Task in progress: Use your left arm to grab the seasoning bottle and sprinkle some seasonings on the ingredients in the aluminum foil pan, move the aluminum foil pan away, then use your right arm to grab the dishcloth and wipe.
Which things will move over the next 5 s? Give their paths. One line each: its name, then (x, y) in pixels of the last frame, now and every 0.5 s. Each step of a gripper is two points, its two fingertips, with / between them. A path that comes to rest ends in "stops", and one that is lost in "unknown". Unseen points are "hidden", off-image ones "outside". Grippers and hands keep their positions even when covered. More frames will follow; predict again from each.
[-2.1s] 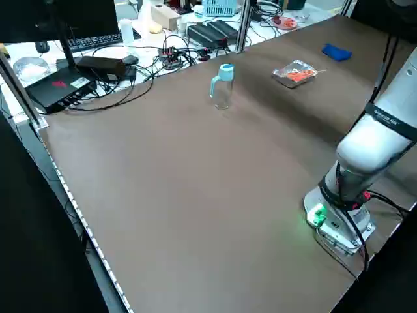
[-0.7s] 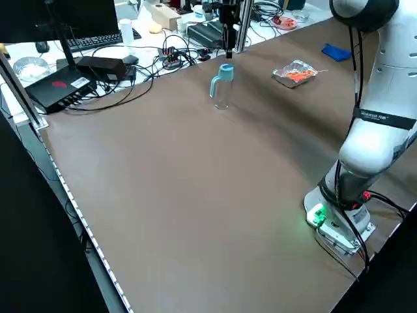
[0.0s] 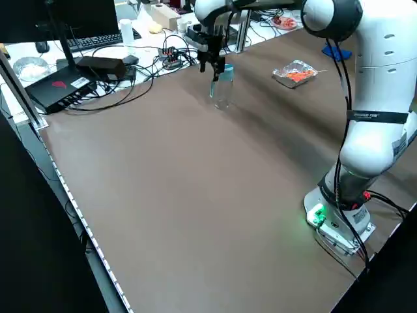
clear seasoning bottle with blue lid: (223, 86) (223, 86) (223, 86) (223, 86) (223, 86) (223, 86) (224, 86) (225, 84) (231, 77) (246, 64) (261, 56)
left gripper: (202, 72)/(216, 81) (203, 79)/(216, 88) (204, 86)/(217, 95) (206, 92)/(217, 99) (207, 92)/(217, 98) (209, 93)/(216, 97) (211, 93)/(215, 96) (212, 91)/(215, 94) (218, 84)/(221, 86) (232, 69)/(235, 71) (249, 56)/(252, 59)

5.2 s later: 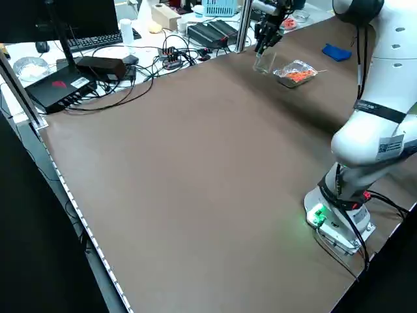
clear seasoning bottle with blue lid: (268, 53) (271, 52) (275, 52) (277, 53) (275, 56) (273, 59) (274, 59) (277, 56) (280, 49) (282, 40) (267, 40)
left gripper: (256, 52)/(259, 54) (261, 48)/(264, 51) (266, 45)/(269, 48) (268, 44)/(272, 48) (266, 48)/(269, 52) (264, 51)/(267, 54) (264, 50)/(268, 54) (267, 48)/(271, 52) (270, 43)/(273, 46) (272, 35)/(275, 38) (255, 39)/(258, 42)

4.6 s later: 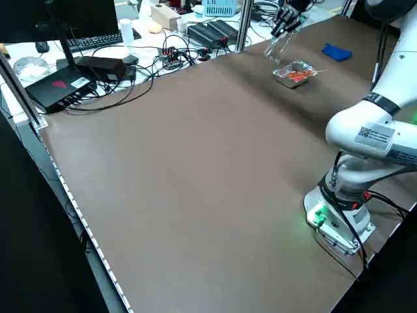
clear seasoning bottle with blue lid: (283, 38) (263, 40) (244, 41) (227, 61) (223, 69) (220, 77) (218, 80) stops
left gripper: (272, 34)/(276, 37) (251, 41)/(254, 43) (229, 48)/(232, 50) (212, 67)/(215, 70) (208, 75)/(211, 78) (205, 82)/(209, 85) (202, 85)/(208, 89) (207, 81)/(214, 86) (226, 70)/(234, 70) (246, 59)/(254, 55) (264, 60)/(274, 55)

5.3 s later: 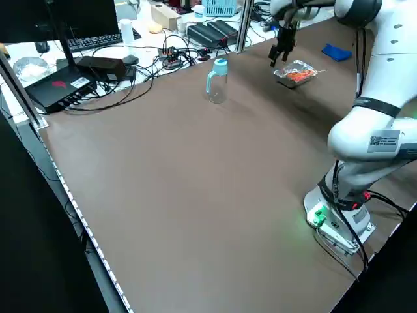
aluminum foil pan with food: (295, 74) (296, 75) (296, 75) (299, 76) (314, 78) (328, 82) (333, 89) (339, 97) (343, 102) stops
blue dishcloth: (337, 52) (337, 52) (337, 52) (337, 52) (337, 52) (337, 52) (337, 52) (336, 53) (333, 55) (326, 62) (320, 69)
left gripper: (272, 67)/(284, 61) (277, 72)/(285, 69) (282, 78)/(287, 76) (289, 83)/(291, 82) (305, 83)/(308, 82) (319, 83)/(321, 81) (319, 83)/(325, 80) (320, 83)/(328, 78) (311, 77)/(322, 72) (286, 61)/(301, 59) (269, 45)/(285, 45)
right gripper: outside outside outside outside outside outside outside outside (330, 53)/(333, 54) (324, 59)/(326, 60) (317, 66)/(319, 67)

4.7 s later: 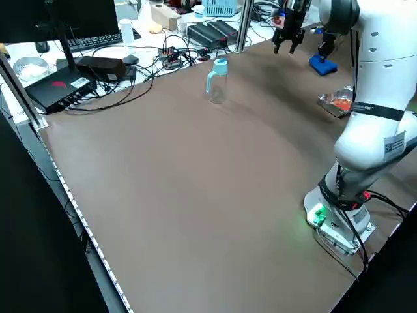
blue dishcloth: (323, 65) (316, 72) (309, 80) (305, 83) (305, 76) (305, 76) (304, 77) (307, 75) (316, 69) (326, 61) (338, 51)
left gripper: (275, 53)/(291, 53) (263, 37)/(280, 37) (252, 21)/(269, 21) (244, 9)/(262, 9) (245, 7)/(263, 5) (246, 10)/(265, 8) (247, 14)/(267, 11) (248, 17)/(267, 13) (247, 18)/(266, 14) stops
right gripper: (321, 61)/(323, 63) (313, 70)/(316, 71) (305, 78)/(308, 80) (300, 81)/(303, 83) (300, 74)/(303, 76) (300, 75)/(302, 76) (299, 76)/(301, 77) (302, 74)/(305, 75) (313, 66)/(316, 67) (324, 58)/(327, 59) (337, 48)/(339, 49)

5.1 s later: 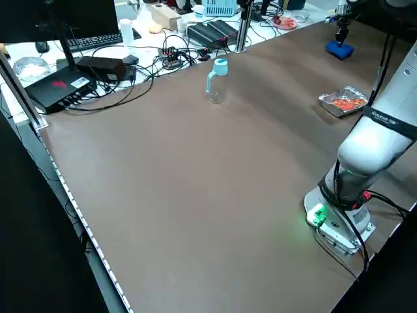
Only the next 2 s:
right gripper: (338, 46)/(341, 48) (340, 40)/(345, 40) (343, 34)/(349, 31) (344, 29)/(351, 26) outside

